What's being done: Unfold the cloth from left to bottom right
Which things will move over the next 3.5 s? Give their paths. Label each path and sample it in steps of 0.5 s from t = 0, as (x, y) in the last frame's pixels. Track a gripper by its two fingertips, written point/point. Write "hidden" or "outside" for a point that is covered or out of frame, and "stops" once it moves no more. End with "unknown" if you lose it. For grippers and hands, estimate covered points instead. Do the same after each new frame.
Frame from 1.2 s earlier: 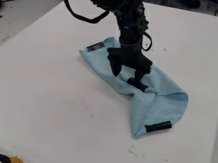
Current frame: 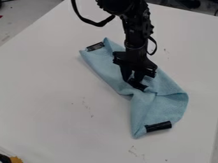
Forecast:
light blue cloth with black taped corners: (137, 85) (138, 85) (140, 84) (146, 84) (151, 84) (155, 84) (158, 85) (159, 85)
black robot gripper: (126, 81)/(137, 82) (133, 75)/(140, 75) (143, 69)/(148, 70) (159, 66)/(166, 68) (175, 62)/(183, 66) (182, 63)/(199, 74) (199, 58)/(213, 70) (202, 61)/(217, 72)

